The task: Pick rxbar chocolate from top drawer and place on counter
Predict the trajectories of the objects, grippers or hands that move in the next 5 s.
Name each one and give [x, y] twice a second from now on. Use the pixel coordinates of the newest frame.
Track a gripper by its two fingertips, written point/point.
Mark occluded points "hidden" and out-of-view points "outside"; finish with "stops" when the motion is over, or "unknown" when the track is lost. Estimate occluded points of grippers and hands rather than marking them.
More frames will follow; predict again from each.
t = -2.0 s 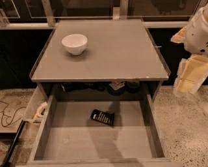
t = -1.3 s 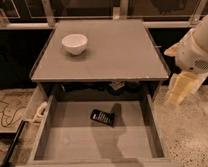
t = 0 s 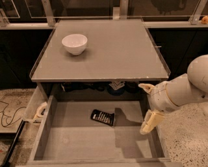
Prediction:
white robot gripper with yellow fingers: [139, 85]/[142, 132] [134, 88]/[137, 134] [130, 91]/[132, 135] [124, 96]/[124, 136] [118, 98]/[117, 135] [116, 99]/[113, 135] [114, 100]/[108, 134] [114, 101]/[106, 134] [113, 102]/[104, 135] [112, 104]/[103, 137] [111, 104]/[103, 138]

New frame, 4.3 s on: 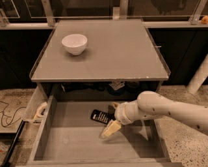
black rxbar chocolate bar: [103, 117] [103, 117] [103, 117] [102, 118] [101, 119] [100, 119] [100, 120] [100, 120] [104, 125] [109, 128] [114, 119]
white robot gripper with yellow fingers: [112, 103]/[103, 137] [112, 104]/[103, 138] [111, 105]/[102, 138] [110, 106]/[102, 137] [107, 110]/[101, 132] [105, 113]/[101, 127] [104, 114]/[100, 126] [104, 114]/[100, 126] [106, 118]/[104, 126] [109, 120]/[108, 125] [113, 111]/[113, 115]

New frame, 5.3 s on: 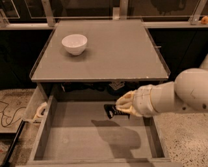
black rxbar chocolate bar: [117, 111] [119, 93] [121, 75] [121, 61] [118, 56] [115, 54] [111, 53] [110, 54] [110, 54] [111, 58] [111, 61]
white robot gripper with yellow fingers: [116, 103]/[116, 107] [118, 85]/[118, 89] [119, 66]/[119, 70] [120, 51]/[119, 56] [117, 47]/[117, 52] [114, 46]/[114, 50] [111, 46]/[111, 49] [110, 47]/[110, 50] [110, 47]/[110, 51] [112, 44]/[108, 55] [113, 41]/[107, 59]

